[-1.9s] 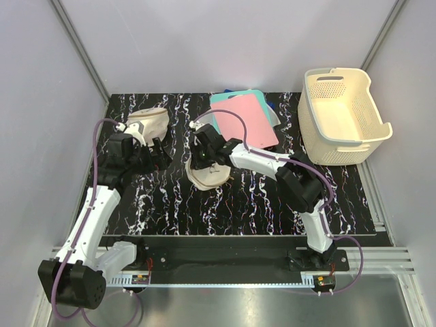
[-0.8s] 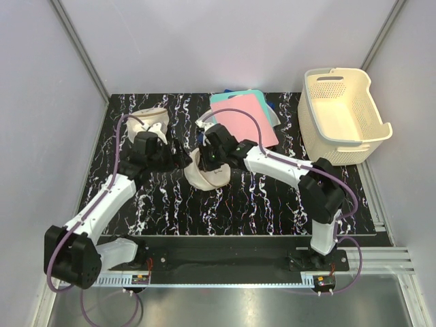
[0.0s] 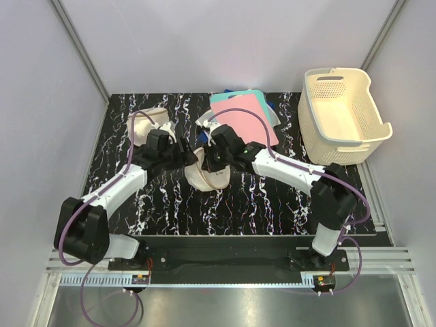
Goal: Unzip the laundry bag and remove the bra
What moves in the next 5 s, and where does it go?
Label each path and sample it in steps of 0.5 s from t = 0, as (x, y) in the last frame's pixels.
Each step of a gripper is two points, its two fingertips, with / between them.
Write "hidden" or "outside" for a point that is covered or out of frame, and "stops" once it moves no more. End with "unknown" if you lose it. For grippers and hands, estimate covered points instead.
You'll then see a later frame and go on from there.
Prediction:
round cream mesh laundry bag: (207, 170) (209, 169) (219, 170) (226, 172) (227, 174) (227, 174) (227, 174) (225, 177) (223, 177) (219, 176) (219, 176)
white bra with black straps: hidden (206, 167) (209, 170) (210, 171) (209, 172) (208, 172) (208, 172) (206, 173) (206, 173) (208, 172) (213, 173)
robot's left gripper: (182, 163)/(197, 159) (192, 162)/(192, 162) (192, 163)/(192, 163) (193, 166)/(193, 166) (192, 166)/(192, 166) (192, 166)/(192, 166) (191, 166)/(191, 166) (189, 165)/(189, 165) (187, 166)/(187, 166) (186, 171)/(186, 171) (189, 172)/(189, 172)
robot's right gripper: (203, 168)/(203, 168) (215, 169)/(215, 169) (255, 170)/(261, 169) (253, 165)/(270, 163) (207, 163)/(219, 161) (196, 172)/(206, 171) (199, 176)/(202, 175) (202, 165)/(202, 165) (204, 154)/(204, 154) (209, 145)/(209, 145) (211, 144)/(211, 144)

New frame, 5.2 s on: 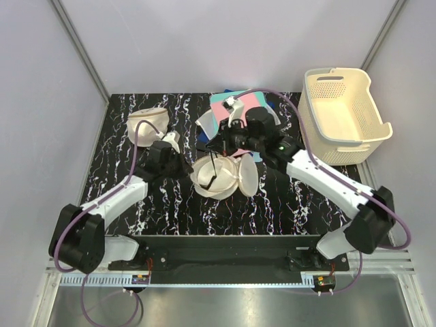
round cream mesh laundry bag: (223, 176) (232, 178) (237, 179) (238, 180) (237, 182) stops
white bra with black straps: (217, 174) (218, 171) (219, 168) (227, 156) (255, 129) (308, 95) (351, 98) (352, 112) (342, 126) stops
robot's right gripper: (207, 146)/(207, 146) (197, 144)/(197, 144) (202, 130)/(202, 130) (215, 108)/(215, 108) (259, 61)/(259, 61) (340, 4)/(340, 4) (399, 19)/(399, 19) (375, 54)/(375, 54) (332, 89)/(347, 99) (329, 90)/(349, 98) (256, 122)/(273, 121)

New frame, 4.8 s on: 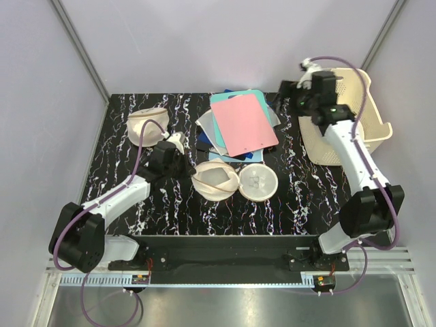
round cream mesh laundry bag: (234, 181) (233, 181) (232, 181) (231, 180) (233, 179) (226, 175) (219, 176) stops
robot's left gripper: (195, 170)/(195, 170) (193, 170)/(193, 170) (191, 170)/(191, 170) (191, 171)/(191, 171) (191, 177)/(191, 177) (197, 178)/(197, 178) (199, 178)/(199, 178) (200, 177)/(200, 177) (198, 174)/(199, 174) (176, 169)/(196, 165) (144, 157)/(166, 149)
robot's right gripper: (272, 105)/(290, 107) (259, 160)/(273, 161) (267, 178)/(277, 180) (270, 181)/(276, 182) (276, 178)/(276, 178) (260, 155)/(260, 155) (228, 165)/(228, 165) (202, 179)/(210, 176) (201, 174)/(218, 168) (239, 161)/(256, 161) (272, 150)/(292, 153)

